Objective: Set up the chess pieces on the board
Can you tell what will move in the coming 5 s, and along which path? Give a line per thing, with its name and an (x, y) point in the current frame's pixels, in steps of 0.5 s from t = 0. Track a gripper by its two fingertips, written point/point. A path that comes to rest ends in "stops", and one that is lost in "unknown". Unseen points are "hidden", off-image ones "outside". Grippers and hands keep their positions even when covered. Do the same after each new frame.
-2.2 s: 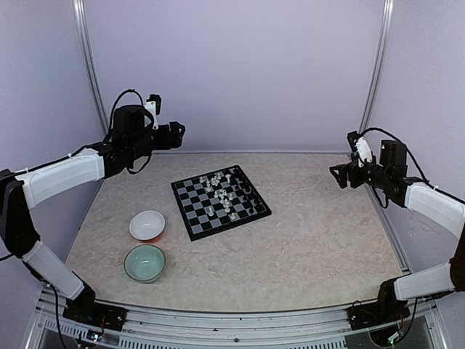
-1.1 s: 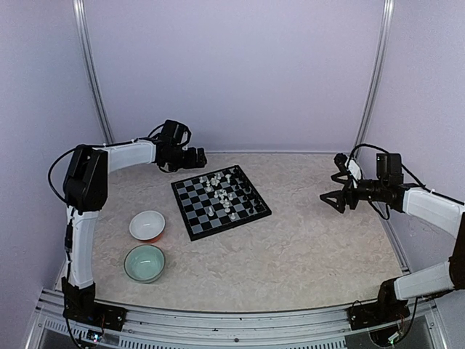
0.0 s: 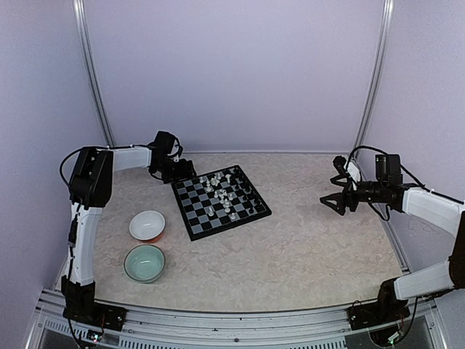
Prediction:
black and grey chessboard: (219, 201) (227, 205) (248, 209) (257, 212) (264, 214) (269, 216) (275, 219) stops
tall white chess piece: (227, 208) (239, 209) (270, 209) (281, 208) (288, 209) (293, 210) (297, 210) stops
white chess knight: (211, 212) (223, 215) (260, 220) (275, 220) (284, 222) (291, 224) (297, 224) stops
white chess pawn: (232, 217) (246, 217) (279, 213) (292, 212) (299, 211) (303, 211) (306, 211) stops
white chess bishop: (225, 204) (236, 206) (265, 206) (276, 206) (282, 208) (286, 210) (290, 210) stops
tall white chess piece: (209, 187) (216, 190) (236, 198) (245, 203) (252, 208) (256, 212) (261, 215) stops
robot's left gripper: (179, 180)/(196, 176) (184, 187)/(198, 184) (200, 206)/(215, 206) (212, 218)/(228, 220) (215, 225)/(230, 227) (221, 238)/(235, 240) (229, 244)/(240, 245) (228, 250)/(239, 252) (233, 169)/(253, 175) (217, 178)/(234, 182) (219, 168)/(236, 172)
robot's right gripper: (321, 200)/(332, 181) (321, 200)/(331, 181) (320, 201)/(330, 182) (319, 202)/(328, 184) (319, 196)/(332, 188) (316, 200)/(323, 200) (311, 203)/(317, 203) (315, 202)/(321, 202) (319, 172)/(326, 164) (306, 198)/(311, 189) (299, 210)/(303, 203)

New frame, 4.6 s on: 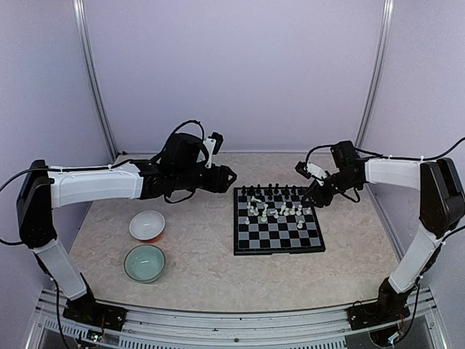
tall white chess piece: (299, 210) (299, 210) (298, 212) (297, 215) (292, 235) (288, 238) stops
robot's left gripper: (218, 173)/(235, 177) (219, 168)/(236, 171) (218, 169)/(235, 172) (216, 166)/(233, 169) (215, 163)/(232, 166) stops
robot's right gripper: (302, 202)/(307, 193) (298, 209)/(302, 202) (299, 207)/(300, 205) (303, 189)/(304, 187) (292, 232)/(292, 230) (286, 236)/(286, 233) (285, 237)/(285, 235) (284, 240)/(285, 233) (296, 208)/(298, 202) (300, 220)/(303, 213) (299, 222)/(301, 220)

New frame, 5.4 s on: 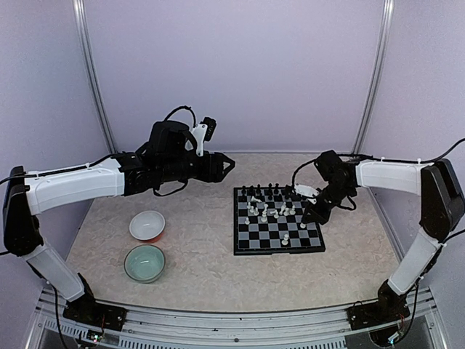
white chess knight: (303, 224) (309, 239) (306, 243) stops
robot's right gripper: (304, 221)/(304, 220) (311, 238)/(311, 237) (306, 240)/(307, 239) (305, 240)/(305, 238) (305, 241)/(306, 237) (301, 233)/(303, 227) (306, 205)/(309, 201) (307, 208)/(308, 206) (306, 210)/(309, 207) (307, 211)/(309, 208) (313, 215)/(314, 214)

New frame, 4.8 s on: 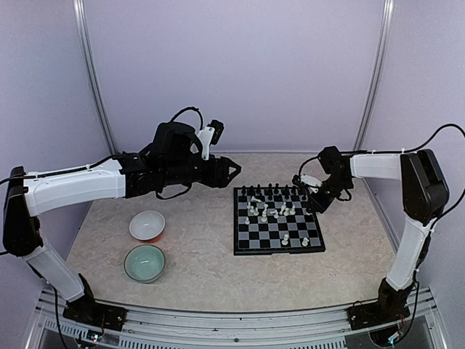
white chess pawn: (308, 211) (317, 228) (313, 234) stops
white chess bishop: (292, 211) (292, 211) (292, 211) (292, 211) (292, 211) (292, 211) (292, 211) (292, 211) (292, 211) (298, 215) (300, 223)
robot's right gripper: (308, 211)/(309, 210) (317, 226)/(318, 225) (312, 233)/(313, 232) (312, 233)/(314, 230) (311, 233)/(313, 230) (302, 210)/(304, 205) (293, 208)/(295, 205) (293, 208)/(294, 206) (292, 206)/(292, 205) (302, 211)/(302, 210) (300, 223)/(303, 218)

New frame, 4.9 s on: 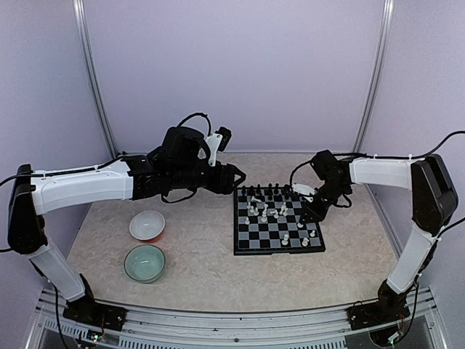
white chess bishop: (300, 223) (299, 227) (295, 237) (295, 240) stops
robot's left gripper: (227, 172)/(245, 177) (227, 172)/(245, 177) (228, 171)/(246, 177) (229, 172)/(246, 178) (229, 173)/(247, 180) (237, 183)/(253, 190) (255, 211)/(268, 219) (257, 212)/(269, 218) (262, 212)/(270, 216) (266, 216)/(268, 217) (281, 233)/(283, 235)
robot's right gripper: (301, 223)/(303, 218) (301, 222)/(301, 221) (295, 233)/(296, 232) (297, 238)/(297, 236) (296, 243)/(298, 234) (318, 210)/(324, 199) (322, 211)/(328, 200) stops

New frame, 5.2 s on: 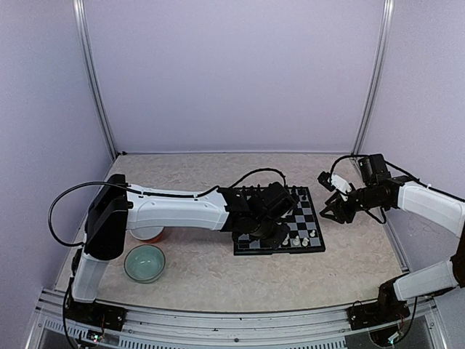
robot's left gripper: (278, 233)/(280, 235) (275, 237)/(277, 239) (273, 236)/(279, 240) (272, 217)/(285, 224) (256, 187)/(267, 192) (251, 198)/(260, 202) (253, 207)/(261, 209) (257, 207)/(263, 209) (260, 210)/(262, 211) (265, 210)/(267, 212) (262, 227)/(265, 228)

